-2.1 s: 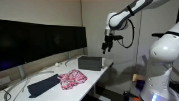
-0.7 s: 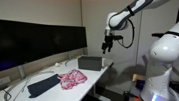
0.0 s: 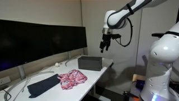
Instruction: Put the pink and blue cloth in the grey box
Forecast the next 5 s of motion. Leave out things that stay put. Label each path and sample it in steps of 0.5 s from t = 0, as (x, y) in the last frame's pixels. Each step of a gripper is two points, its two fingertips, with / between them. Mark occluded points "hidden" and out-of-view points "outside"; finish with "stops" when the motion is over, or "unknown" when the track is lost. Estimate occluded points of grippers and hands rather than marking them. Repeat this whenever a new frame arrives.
gripper: (107, 51)/(102, 53) (105, 50)/(100, 52) (101, 49)/(96, 51) (95, 49)/(91, 52) (93, 48)/(89, 51) (85, 47)/(80, 50) (80, 55)/(74, 58) (79, 61)/(73, 65) (77, 67)/(71, 72) (77, 72)/(71, 77) (77, 73)/(71, 78)

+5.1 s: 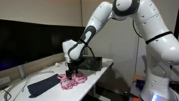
pink patterned cloth: (72, 79) (73, 79) (73, 80) (73, 80) (73, 80) (73, 78) (73, 72) (76, 63) (79, 53) (82, 46) (86, 47)
gripper: (77, 73)/(71, 79) (78, 76)/(74, 80) (77, 77)/(76, 79) (76, 78)/(75, 79) (76, 75)/(75, 76) (76, 70)/(75, 71) (76, 63)/(75, 64) (78, 53)/(77, 54) (80, 43)/(79, 44) (83, 37)/(82, 37) (87, 37)/(86, 37)

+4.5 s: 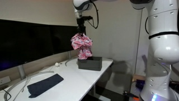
pink patterned cloth: (82, 46) (86, 47) (88, 50) (90, 53) (91, 56) (92, 58) (92, 59) stops
gripper: (83, 36)/(83, 37) (87, 37)/(86, 37) (89, 42)/(88, 42) (90, 46)/(89, 46) (94, 52)/(93, 52) (93, 55)/(92, 56) stops

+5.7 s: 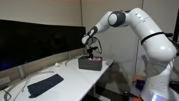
gripper: (93, 62)/(92, 62) (92, 61)/(92, 62) (93, 60)/(92, 62) (94, 60)/(92, 62) (94, 56)/(92, 58) (94, 49)/(92, 51) (91, 47)/(89, 48) (90, 48)/(88, 49) (90, 48)/(88, 49) (75, 47)/(75, 50) (62, 48)/(62, 51)

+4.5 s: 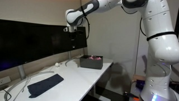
dark blue cloth: (44, 86) (44, 86) (44, 86) (44, 86) (44, 86) (44, 86) (45, 85) (45, 85) (46, 85) (47, 83) (48, 74)
gripper: (74, 47)/(74, 50) (62, 48)/(62, 51) (63, 54)/(63, 58) (58, 75)/(58, 80) (50, 75)/(49, 81) (50, 75)/(48, 82) (53, 81)/(51, 87) (54, 82)/(53, 85) (54, 84)/(53, 85) (55, 81)/(55, 82) (55, 69)/(55, 70)

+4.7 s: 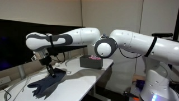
dark blue cloth: (48, 81) (48, 68) (51, 61) (55, 55) (58, 49) (67, 47) (77, 45) (84, 44) (86, 45) stops
gripper: (55, 76)/(55, 77) (55, 63)/(55, 63) (59, 50)/(60, 51) (64, 46)/(64, 46) (64, 47)/(64, 47) (72, 44)/(72, 44) (82, 42)/(82, 43) (88, 43)/(88, 43) (90, 44)/(90, 45) (90, 44)/(90, 44) (89, 42)/(89, 43)

